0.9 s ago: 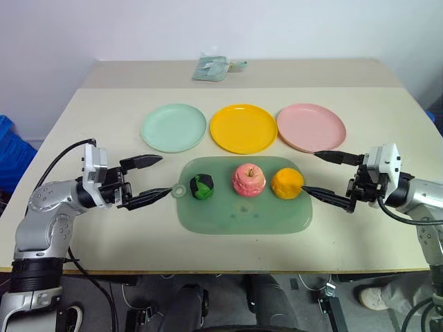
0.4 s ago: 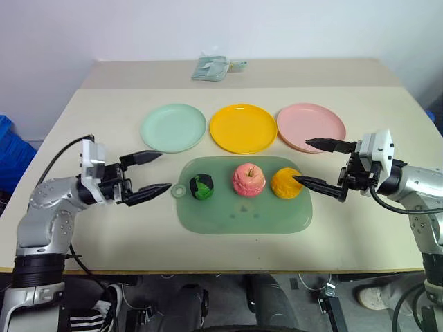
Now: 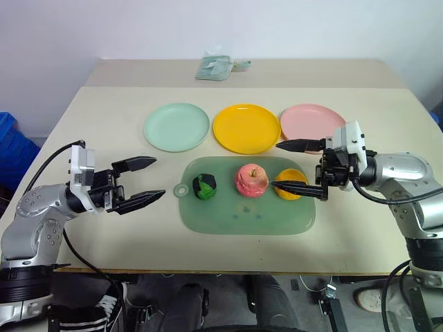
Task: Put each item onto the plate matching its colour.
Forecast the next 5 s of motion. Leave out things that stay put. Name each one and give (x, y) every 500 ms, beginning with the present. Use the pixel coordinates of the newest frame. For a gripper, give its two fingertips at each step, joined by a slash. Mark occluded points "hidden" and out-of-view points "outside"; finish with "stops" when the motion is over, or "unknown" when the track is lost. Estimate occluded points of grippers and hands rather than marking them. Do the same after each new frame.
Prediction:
green and black ball: (204, 187) (203, 187) (202, 187) (202, 179) (202, 172) (177, 111) (165, 136) (163, 137) (162, 138) stops
pink apple: (251, 180) (250, 180) (249, 180) (252, 180) (254, 181) (254, 181) (254, 181) (250, 180) (246, 183) (292, 120) (316, 125)
left gripper: (157, 160)/(166, 191) (179, 156)/(190, 187) (206, 165)/(214, 196) (207, 164)/(215, 186) (208, 162)/(217, 177) (176, 100)/(190, 106) (173, 89)/(197, 99) (189, 153)/(194, 181) (195, 164)/(197, 195) (195, 136)/(209, 162) (202, 138)/(215, 166)
right gripper: (275, 145)/(270, 183) (271, 143)/(265, 182) (270, 151)/(264, 187) (269, 146)/(262, 182) (267, 141)/(260, 176) (265, 107)/(244, 129) (265, 129)/(251, 159) (255, 150)/(244, 178) (246, 164)/(236, 188) (295, 104)/(280, 120) (309, 110)/(294, 126)

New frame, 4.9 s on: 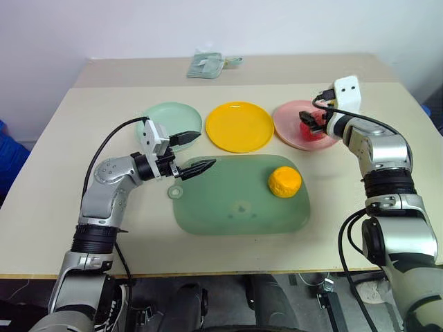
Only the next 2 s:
pink apple: (316, 125) hidden (327, 136) stops
yellow-orange fruit: (284, 182) (289, 183) (285, 183) (265, 161) (244, 138)
left gripper: (201, 133)/(217, 160) (205, 157)/(210, 189) (208, 158)/(214, 190) (194, 150)/(206, 179) (181, 142)/(198, 168)
right gripper: (316, 99)/(299, 113) (283, 153)/(273, 180) (287, 172)/(276, 196) (281, 131)/(265, 153) (275, 90)/(255, 110)

